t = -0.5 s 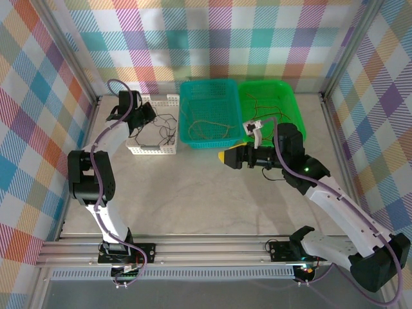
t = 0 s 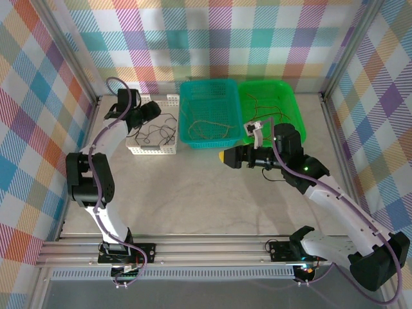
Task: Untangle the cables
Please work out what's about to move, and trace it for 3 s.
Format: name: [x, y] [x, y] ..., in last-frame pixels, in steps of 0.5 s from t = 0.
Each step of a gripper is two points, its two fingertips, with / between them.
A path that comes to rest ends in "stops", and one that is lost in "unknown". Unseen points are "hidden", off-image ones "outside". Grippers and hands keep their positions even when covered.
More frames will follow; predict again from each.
robot's left gripper: [143, 118]/[157, 110] [134, 104]/[157, 94] [119, 145]/[142, 135] [120, 161]/[143, 151] [119, 158]/[142, 151] [126, 155]/[148, 151] [128, 155]/[150, 152]
robot's right gripper: [220, 154]/[232, 151] [248, 134]/[270, 134] [282, 141]/[307, 145] [284, 148]/[307, 152] [276, 152]/[297, 154] stops

